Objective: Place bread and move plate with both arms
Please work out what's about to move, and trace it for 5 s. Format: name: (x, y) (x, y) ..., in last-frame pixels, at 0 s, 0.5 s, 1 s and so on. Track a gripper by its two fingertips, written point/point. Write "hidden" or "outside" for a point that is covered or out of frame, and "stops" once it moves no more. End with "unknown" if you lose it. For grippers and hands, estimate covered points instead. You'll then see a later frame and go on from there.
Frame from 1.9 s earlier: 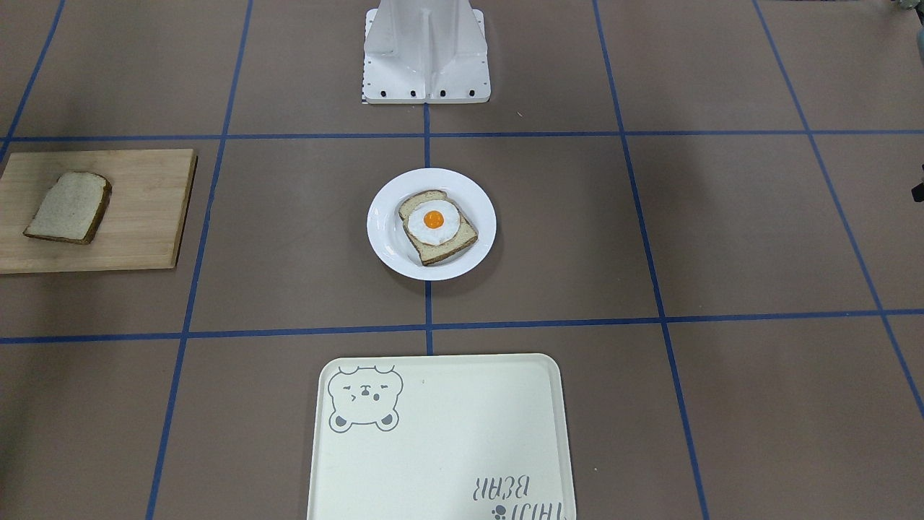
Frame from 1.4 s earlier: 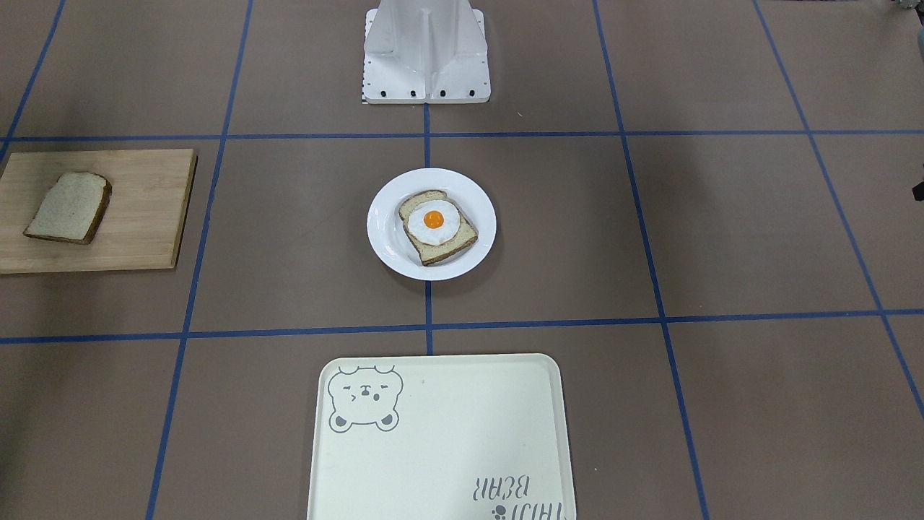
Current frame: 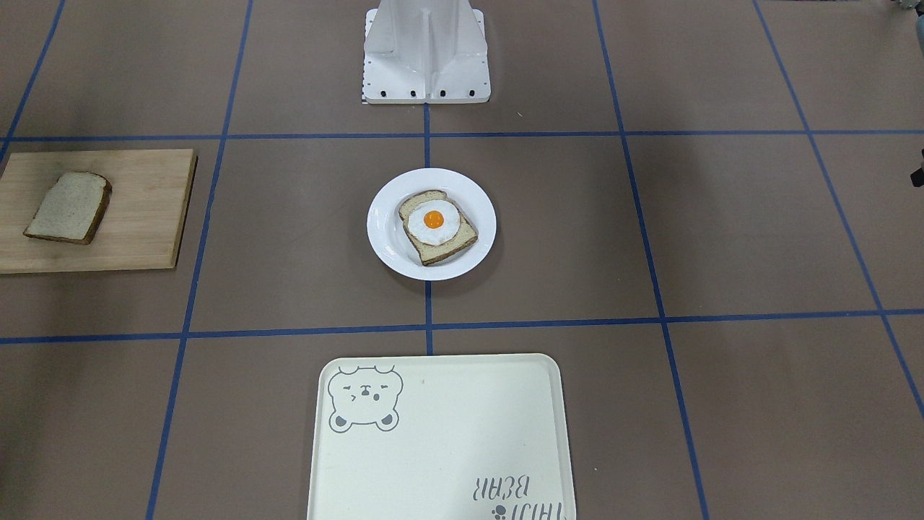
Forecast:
plain bread slice: (69, 207) (69, 207) (69, 207) (69, 207) (69, 207) (69, 207) (69, 207) (72, 207) (74, 208) (76, 206) (94, 211)
robot's right gripper: outside outside outside outside (28, 228)/outside (52, 220)/(14, 220) (58, 214)/(25, 213) (50, 215)/(39, 215) (45, 215)/(44, 215) (45, 211)/(44, 211) (49, 207)/(48, 208)

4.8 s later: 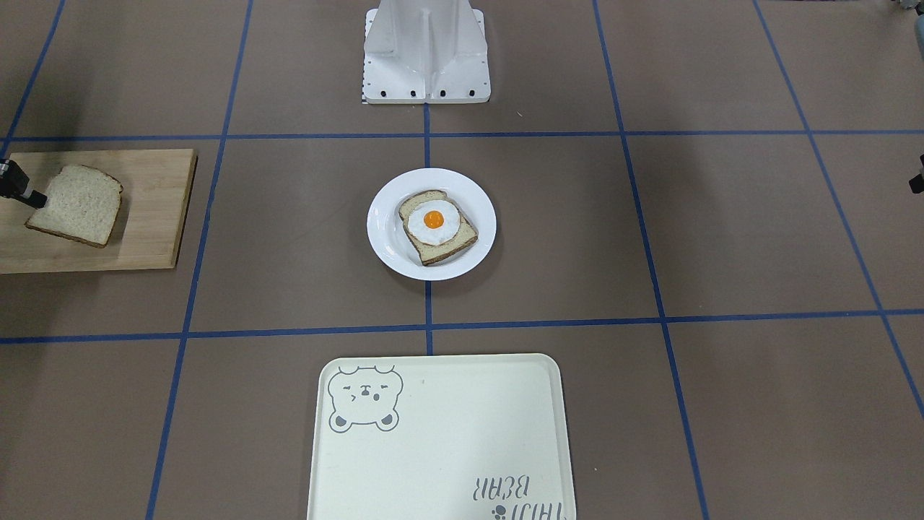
plain bread slice: (78, 204) (117, 221) (179, 229) (282, 218) (385, 207) (427, 203) (428, 203) stops
robot's right gripper: (44, 204)/(43, 205) (70, 221)/(69, 221) (164, 241)/(163, 241) (296, 235)/(295, 234) (389, 209)/(388, 209) (400, 202)/(399, 203) (407, 204)/(406, 204) (407, 209)/(406, 209) stops

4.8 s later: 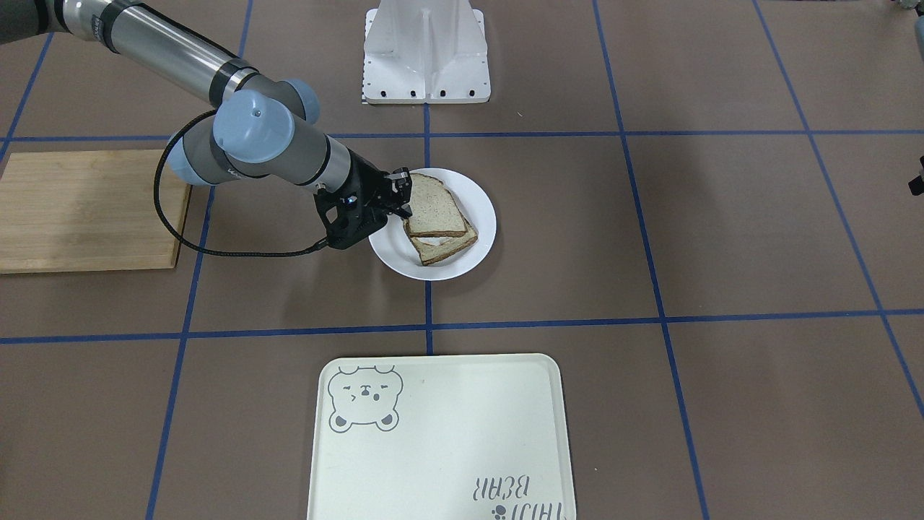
robot's left gripper: outside/(913, 191) outside/(914, 191) outside/(914, 192) outside/(895, 198) (841, 217)/(796, 215) (740, 220)/(696, 218) (625, 207)/(582, 206) (556, 205)/(519, 201) (534, 215)/(506, 208) (521, 211)/(497, 204) (505, 204)/(484, 198)
robot's right gripper: (408, 215)/(407, 215) (411, 214)/(407, 217) (421, 207)/(394, 223) (373, 230)/(339, 246) (259, 274)/(212, 287) (134, 292)/(78, 307) (26, 264)/outside (12, 253)/outside stops

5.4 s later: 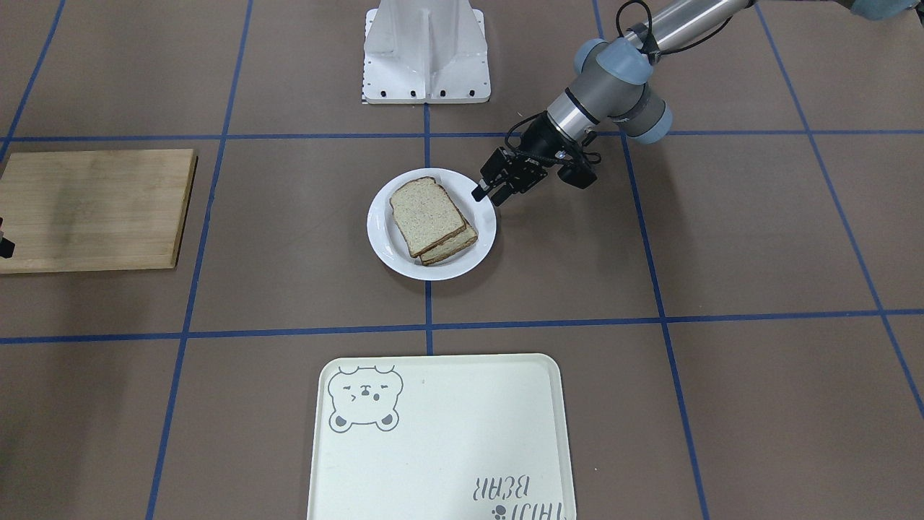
plain bread slice: (427, 215) (427, 215) (427, 215) (419, 218) (411, 216) (405, 216) (408, 252) (412, 296) (421, 355) (432, 423) (437, 447)
white round plate: (432, 224) (432, 224) (431, 224) (425, 225) (419, 221) (416, 220) (420, 253) (425, 295) (433, 350) (443, 413) (446, 436)
egg-topped bread slice: (437, 227) (437, 227) (437, 227) (430, 230) (425, 225) (421, 224) (425, 257) (432, 297) (439, 349) (448, 410) (450, 432)
fried egg: hidden hidden hidden hidden hidden (418, 217) (422, 249) (428, 287) (435, 340) (443, 402) (446, 425)
robot's left gripper: (492, 203)/(474, 198) (486, 204)/(470, 200) (482, 206)/(466, 202) (476, 205)/(467, 202) (469, 199)/(467, 199) (463, 192)/(461, 191) (472, 209)/(471, 209) (477, 235)/(476, 235) (471, 306)/(470, 306) (474, 356)/(474, 357) (474, 373)/(474, 374)
robot's right gripper: (9, 252)/outside (9, 252)/outside (9, 251)/outside (8, 250)/outside (9, 249)/outside (9, 249)/outside (5, 248)/outside (0, 243)/outside (0, 222)/outside stops

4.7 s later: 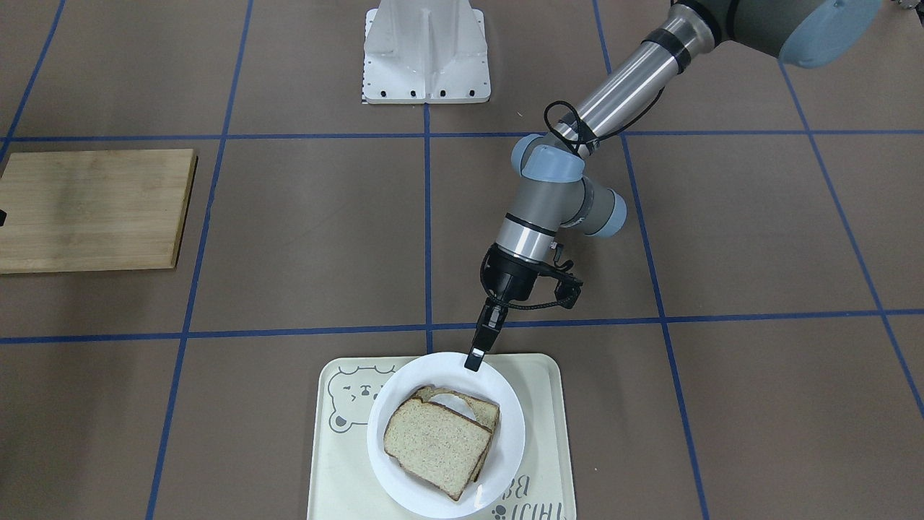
robot's left gripper: (472, 366)/(471, 367) (475, 374)/(475, 375) (468, 367)/(466, 376) (486, 318)/(481, 332) (545, 282)/(533, 287) (669, 299)/(635, 295) (845, 322)/(785, 320) outside/(894, 288) outside/(900, 220) outside/(890, 202) outside/(888, 216)
robot's right gripper: (0, 222)/outside (1, 221)/outside (2, 222)/outside (2, 222)/outside (2, 223)/outside (0, 223)/outside outside outside outside outside outside

